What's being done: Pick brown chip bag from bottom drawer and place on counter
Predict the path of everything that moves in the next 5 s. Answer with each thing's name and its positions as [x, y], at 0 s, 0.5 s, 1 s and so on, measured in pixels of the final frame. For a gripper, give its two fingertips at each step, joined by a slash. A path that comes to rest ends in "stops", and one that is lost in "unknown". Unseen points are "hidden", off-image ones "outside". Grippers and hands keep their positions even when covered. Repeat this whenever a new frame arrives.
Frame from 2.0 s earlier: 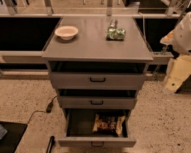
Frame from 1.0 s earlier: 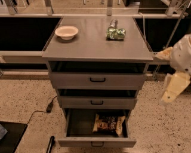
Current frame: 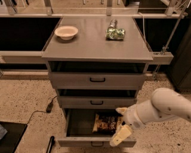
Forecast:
white robot gripper with yellow fingers: [112, 144]/[116, 110] [110, 138]/[117, 105] [110, 132]/[120, 102] [111, 116]/[127, 92] [112, 108]/[132, 85] [106, 114]/[124, 92] [100, 120]/[115, 99] [94, 124]/[107, 107] [93, 126]/[107, 108] [94, 130]/[108, 114] [96, 131]/[110, 117]

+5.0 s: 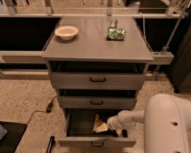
brown chip bag: [109, 124] [109, 124] [109, 124] [109, 124] [109, 124] [109, 124] [109, 124] [108, 124] [107, 124] [105, 123] [104, 123]
white robot gripper with yellow fingers: [96, 131]/[110, 117] [95, 133]/[108, 119] [93, 135]/[107, 121] [94, 133]/[108, 120] [98, 133]/[111, 120] [102, 134]/[114, 121] [104, 134]/[115, 121] [107, 132]/[114, 123] [109, 130]/[113, 123] [109, 128]/[112, 123] [110, 126]/[111, 123]

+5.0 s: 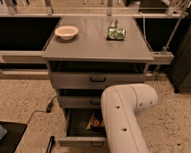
brown chip bag: [104, 123] hidden hidden hidden hidden hidden [91, 120] [99, 103] [104, 93] [104, 93] [113, 90]
white robot gripper with yellow fingers: [110, 126]/[111, 123] [108, 124]/[109, 122] [105, 122]/[107, 120] [102, 120]/[104, 119] [95, 118]/[97, 117] [93, 112]/[95, 111] [94, 105]/[96, 104] [101, 94]/[103, 94] [104, 87]/[106, 86] [106, 86]/[108, 85] [116, 79]/[118, 79]

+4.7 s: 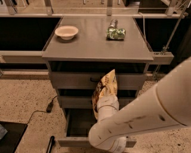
brown chip bag: [105, 94] [117, 89] [130, 84] [114, 82] [107, 72] [102, 62] [88, 58] [69, 48] [63, 23] [74, 3] [105, 9]
white robot gripper with yellow fingers: [106, 85]/[108, 85] [121, 76]/[123, 76] [135, 68]/[137, 68] [123, 65]/[125, 65] [116, 54]/[118, 54] [109, 43]/[111, 43] [91, 37]/[93, 36] [71, 23]/[73, 22] outside outside outside

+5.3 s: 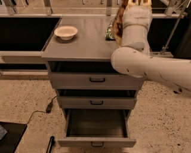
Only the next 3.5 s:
brown chip bag: [128, 17] [137, 36] [135, 40] [129, 39] [127, 39] [127, 39] [127, 39] [124, 39]
white robot gripper with yellow fingers: [139, 0]/[141, 0] [145, 15]/[148, 15] [144, 25]/[146, 25] [137, 24]/[139, 24] [135, 24]/[137, 24] [134, 24]/[136, 24] [133, 24]/[136, 24] [126, 27]/[141, 24]

